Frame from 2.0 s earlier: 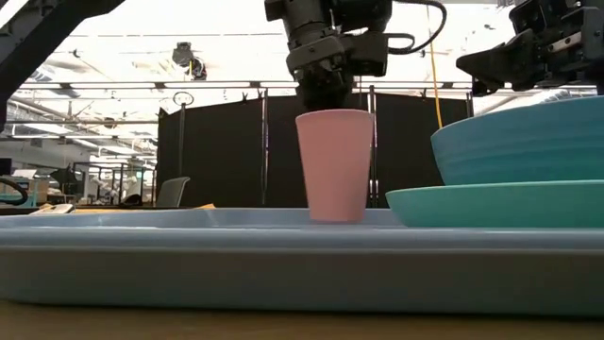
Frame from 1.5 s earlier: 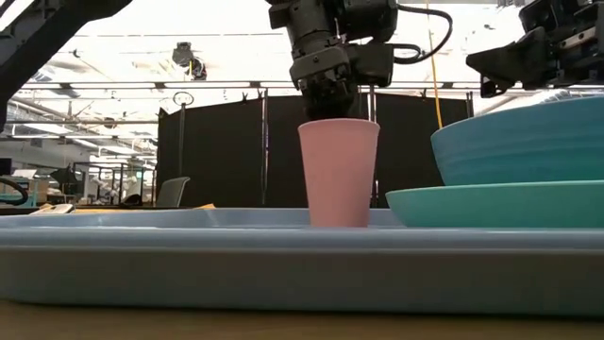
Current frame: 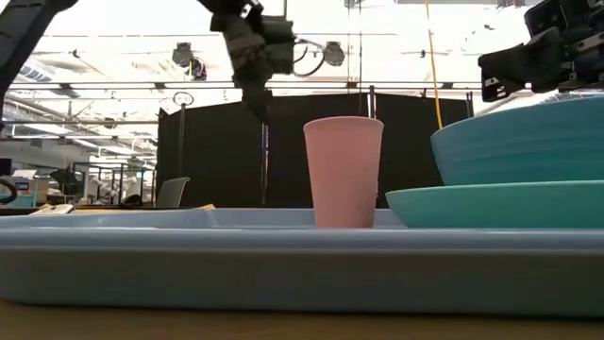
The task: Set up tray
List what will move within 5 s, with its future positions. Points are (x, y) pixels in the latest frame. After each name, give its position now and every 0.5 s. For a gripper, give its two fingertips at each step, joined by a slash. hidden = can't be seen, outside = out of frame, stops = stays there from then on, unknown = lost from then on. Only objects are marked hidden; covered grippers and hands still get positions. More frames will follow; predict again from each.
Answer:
yellow cloth napkin: (156, 212) (156, 212) (156, 212) (156, 212) (156, 212) (156, 212) (156, 212) (180, 198) (217, 155) (231, 111) (231, 76)
robot's left gripper: (269, 122)/(267, 114) (233, 157)/(233, 157) (215, 181)/(216, 173) (211, 196)/(211, 184) (198, 215)/(200, 209) (205, 225)/(207, 220) (209, 227)/(209, 224) (218, 203)/(218, 203) (241, 100)/(241, 100) (256, 34)/(256, 33) outside
robot's right gripper: (481, 64)/(481, 64) (476, 67)/(476, 67) (476, 78)/(476, 78) (476, 78)/(476, 78) (475, 75)/(475, 75) (475, 72)/(475, 72) stops

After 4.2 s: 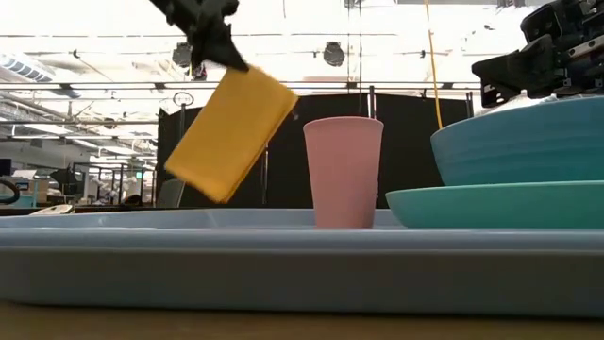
yellow cloth napkin: (231, 132) (231, 97) (231, 82) (231, 99) (208, 136) (191, 176) (181, 201) (179, 210) stops
robot's left gripper: (249, 72)/(249, 71) (253, 13)/(254, 11) outside outside (226, 4)/(227, 1) (221, 101)/(223, 99) (235, 174)/(236, 174) (229, 195)/(239, 192) (233, 151)/(250, 138) (229, 105)/(233, 97) (228, 206)/(228, 206)
robot's right gripper: (475, 70)/(475, 70) (475, 70)/(475, 70) (475, 66)/(475, 66) (481, 58)/(481, 58) stops

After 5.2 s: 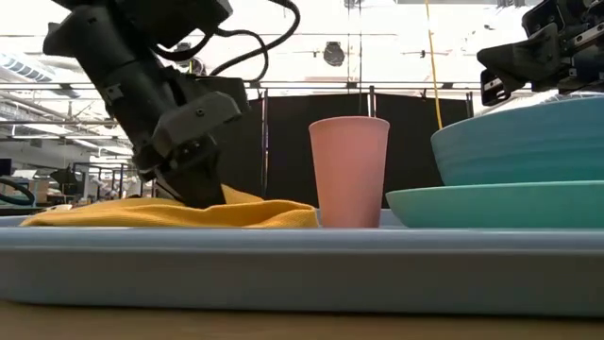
yellow cloth napkin: (181, 212) (206, 209) stops
light blue tray: (302, 257) (316, 257) stops
robot's left gripper: (226, 236)/(226, 236) (231, 148)/(232, 147) (52, 181)/(53, 180) outside outside/(15, 180) outside/(0, 211) outside/(11, 250) (7, 175)/(26, 171) outside outside outside

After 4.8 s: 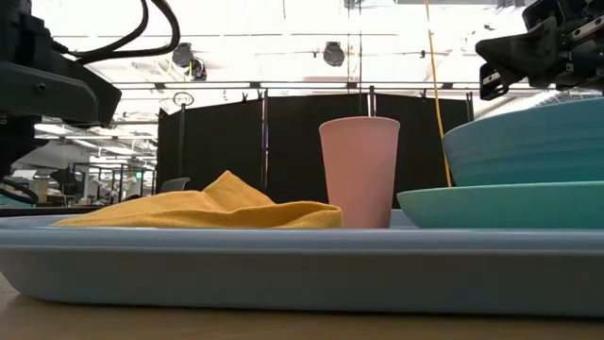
orange-handled spoon: hidden hidden (184, 109) (230, 174) (239, 190) (248, 206) (253, 215) stops
robot's left gripper: outside (96, 133)/(97, 133) (262, 125)/(263, 123) (277, 165)/(279, 164) (286, 205)/(288, 205) (278, 208)/(295, 201) (211, 156)/(230, 146) outside outside outside outside

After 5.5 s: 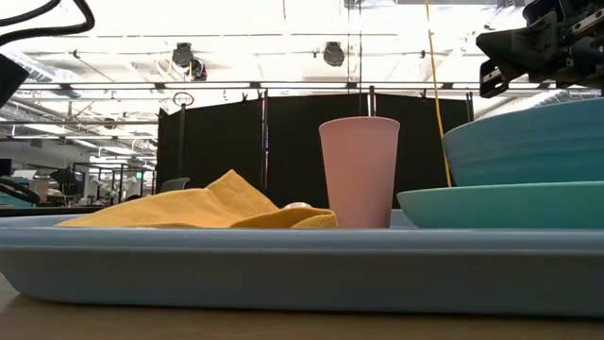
yellow-handled knife: hidden hidden hidden hidden (126, 133) (202, 177) (193, 201) (203, 215) (190, 223) stops
robot's left gripper: outside outside outside outside (205, 94)/(212, 86) (265, 163)/(274, 154) (208, 203)/(219, 196) (222, 214)/(232, 207) (221, 237)/(250, 218) (195, 187)/(219, 167) (160, 176)/(160, 176)
robot's right gripper: (479, 44)/(479, 44) (479, 44)/(479, 44) (478, 46)/(478, 46) (479, 47)/(479, 47) (479, 48)/(479, 48) (478, 52)/(478, 52) (477, 56)/(477, 56) (477, 55)/(477, 55) (476, 57)/(476, 57) (476, 56)/(476, 56) (474, 50)/(474, 50)

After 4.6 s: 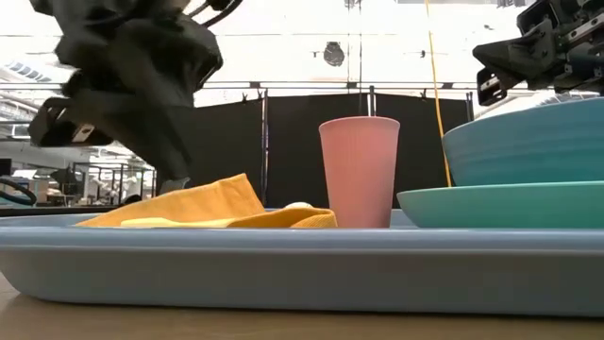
robot's left gripper: (184, 177)/(200, 162) (161, 184)/(161, 183) (160, 222)/(160, 222) (132, 224)/(132, 224) outside outside outside outside outside (180, 93)/(182, 92) (241, 173)/(243, 172)

